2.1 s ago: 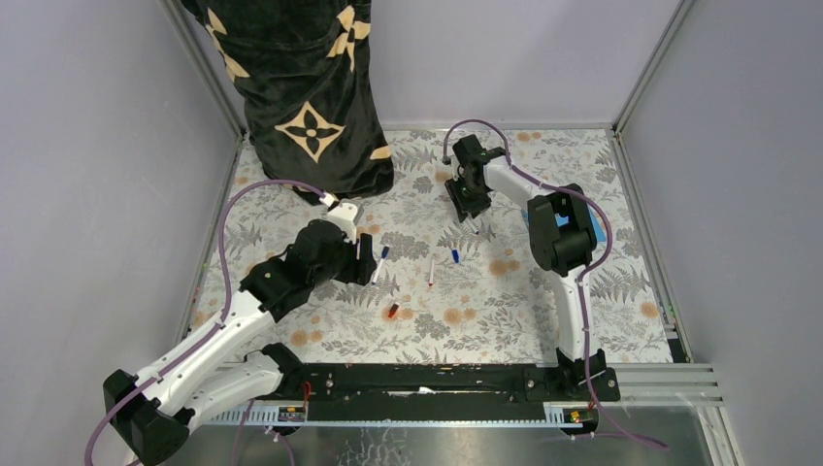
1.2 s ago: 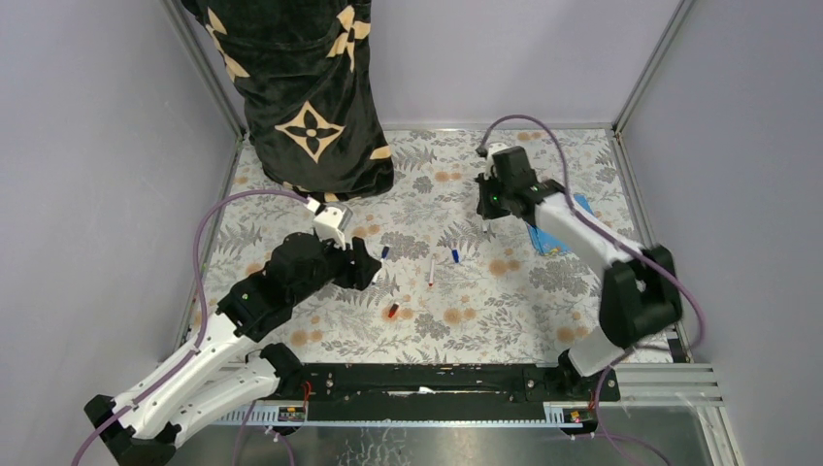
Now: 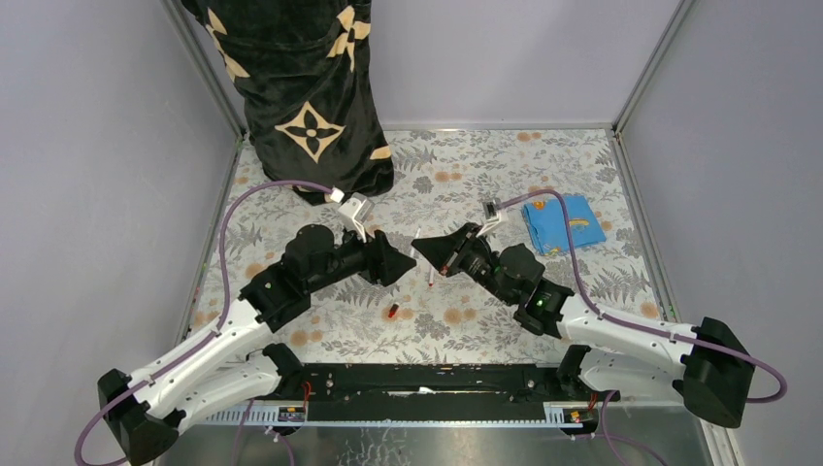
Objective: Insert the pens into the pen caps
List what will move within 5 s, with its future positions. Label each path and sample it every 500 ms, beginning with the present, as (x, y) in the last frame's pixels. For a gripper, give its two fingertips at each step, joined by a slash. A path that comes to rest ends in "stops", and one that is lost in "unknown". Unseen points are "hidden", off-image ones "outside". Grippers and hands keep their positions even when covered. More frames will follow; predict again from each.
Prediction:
white pen with blue tip: (415, 245) (405, 248) (404, 250) (390, 247) (371, 248) (365, 250) (364, 251) (365, 251) (372, 253) (385, 251) (415, 268)
blue pen cap: hidden hidden hidden hidden (455, 256) (455, 256) (456, 257) (457, 253) (459, 227) (478, 221) (475, 225)
robot's left gripper: (400, 251)/(417, 261) (407, 255)/(415, 259) (413, 260)/(414, 261) (397, 256)/(398, 257) (374, 260)/(375, 261) (371, 264)/(372, 264) (371, 264)/(372, 264) (370, 264)/(372, 264) (378, 267)/(379, 267) (393, 263)/(394, 263) (427, 279)/(428, 280)
robot's right gripper: (415, 240)/(415, 240) (404, 245)/(404, 245) (404, 247)/(404, 247) (416, 251)/(429, 248) (457, 251)/(476, 250) (447, 248)/(463, 246) (451, 255)/(461, 253) (456, 253)/(459, 253) (456, 218)/(459, 217) (478, 214)/(480, 212) (480, 218)/(481, 217)

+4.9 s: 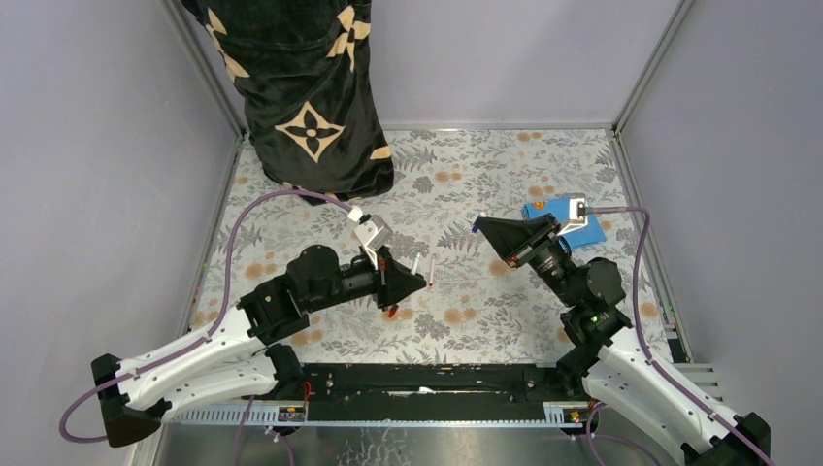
white pen with blue tip: (414, 268) (418, 269) (406, 269) (408, 270) (409, 270) (406, 268) (405, 266) (404, 265) (403, 264) (397, 265) (394, 264)
blue pen cap: (477, 224) (459, 232) (437, 240) (422, 236) (418, 236) (414, 241) (411, 244) (409, 245) (408, 246) (402, 248) (396, 251)
robot's left gripper: (425, 279)/(426, 280) (430, 280)/(431, 281) (417, 283)/(418, 284) (418, 284)/(419, 285) (419, 285)/(420, 286) (417, 284)/(418, 285) (414, 280)/(415, 281) (414, 280)/(415, 281) (413, 279)/(414, 280) (410, 278)/(411, 279) (404, 279)/(405, 280)
robot's right gripper: (479, 218)/(480, 217) (459, 227)/(460, 226) (437, 230)/(438, 229) (423, 230)/(424, 228) (418, 231)/(419, 229) (415, 235)/(416, 234) (412, 238)/(413, 236) (410, 240)/(411, 238) (407, 242)/(408, 240) (401, 243)/(402, 241) (395, 248)/(395, 246)

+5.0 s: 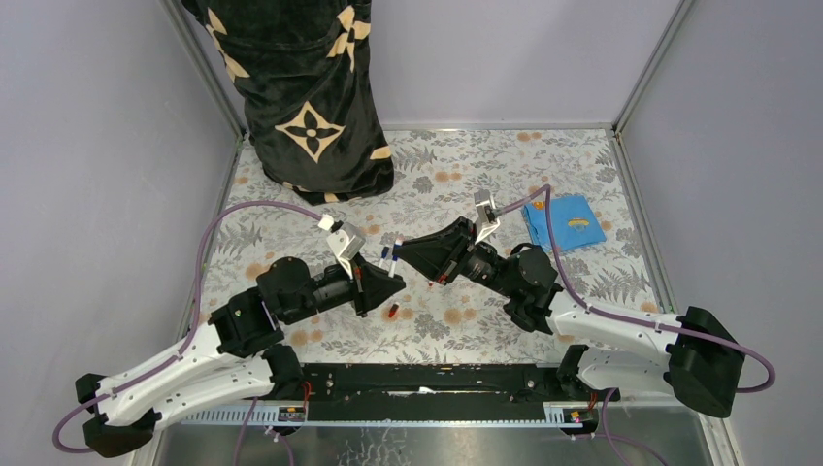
robot's right gripper: (395, 248)/(395, 246) (393, 256)/(394, 251) (406, 257)/(409, 245) (403, 222)/(413, 212) (385, 231)/(396, 221) (380, 240)/(387, 232) (382, 238)/(385, 234) (383, 236)/(385, 234) (386, 245)/(387, 243) (391, 256)/(392, 253) (392, 267)/(393, 266)

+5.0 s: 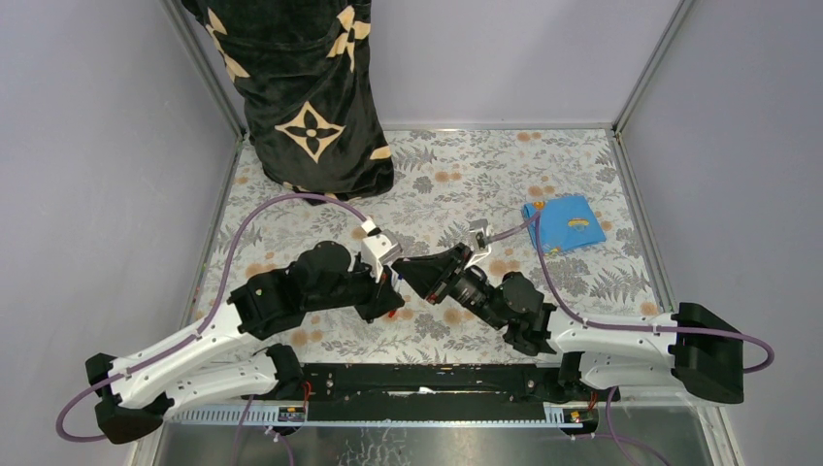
white pen with blue tip: (393, 278) (403, 272) (400, 262) (394, 251) (404, 254) (408, 260) (408, 261) (405, 258) (396, 253) hidden hidden
blue pen cap: hidden hidden hidden (390, 237) (401, 240) (407, 246) (406, 247) (403, 244) (394, 238) hidden hidden
robot's left gripper: (404, 295)/(405, 296) (413, 285)/(414, 286) (423, 262)/(424, 263) (416, 264)/(417, 265) (426, 271)/(426, 272) (427, 277)/(428, 278) (428, 278)/(428, 279) (427, 277)/(427, 278) (420, 268)/(421, 269) (385, 276)/(387, 276) (362, 270)/(363, 270)
robot's right gripper: (392, 268)/(393, 266) (397, 253)/(399, 251) (391, 254)/(401, 241) (427, 271)/(434, 255) (407, 269)/(416, 253) (418, 245)/(429, 231) (410, 245)/(422, 232) (412, 242)/(424, 230) (418, 244)/(430, 233) (453, 267)/(466, 260) (452, 307)/(470, 299)

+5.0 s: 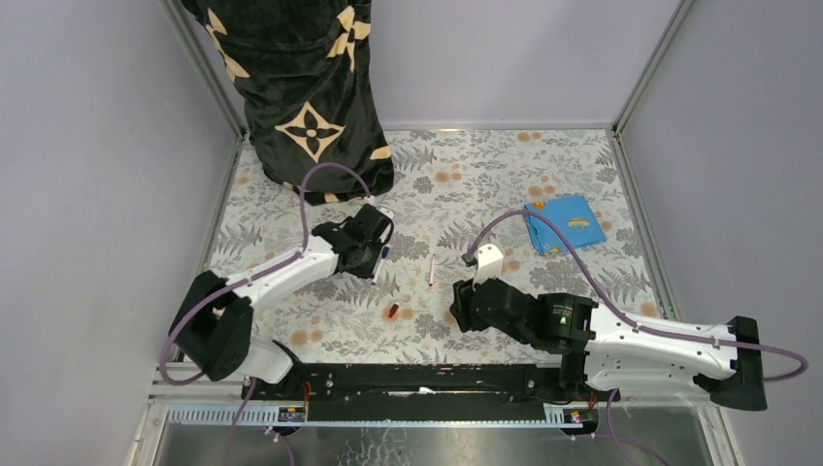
robot's left gripper: (362, 269)/(363, 269) (358, 268)/(359, 269) (365, 269)/(366, 269) (363, 269)/(370, 271) (363, 247)/(372, 250) (350, 251)/(361, 254) (335, 246)/(348, 248) (321, 240)/(335, 241) stops
robot's right gripper: (451, 307)/(469, 299) (453, 320)/(471, 313) (451, 320)/(469, 312) (450, 321)/(469, 314) (452, 315)/(472, 309) (442, 302)/(464, 299) (454, 263)/(475, 267) (490, 253)/(509, 261) (443, 259)/(463, 261) (426, 266)/(443, 266) (425, 265)/(438, 264)

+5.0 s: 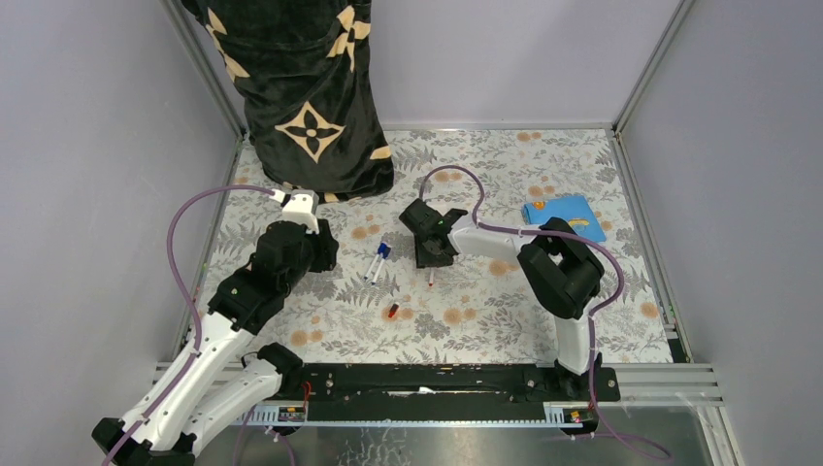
white pen with red tip: (431, 272) (434, 272) (445, 280) (452, 284) (447, 274) (437, 276) (432, 277) (416, 268) (376, 247) (338, 247) (329, 255)
robot's left gripper: (322, 240)/(337, 241) (322, 241)/(337, 242) (331, 242)/(347, 245) (374, 263)/(390, 267) (423, 278)/(437, 286) (430, 277)/(441, 282) (437, 274)/(442, 277) (440, 275)/(440, 276) (399, 256)/(399, 256) (342, 256)/(343, 256) (334, 259)/(335, 259)
robot's right gripper: (426, 265)/(438, 264) (434, 265)/(434, 264) (448, 272)/(448, 272) (454, 273)/(454, 273) (449, 263)/(449, 263) (437, 263)/(437, 263) (434, 265)/(434, 265) (434, 264)/(434, 264) (436, 253)/(443, 253) (402, 284)/(415, 286) (388, 309)/(402, 310)

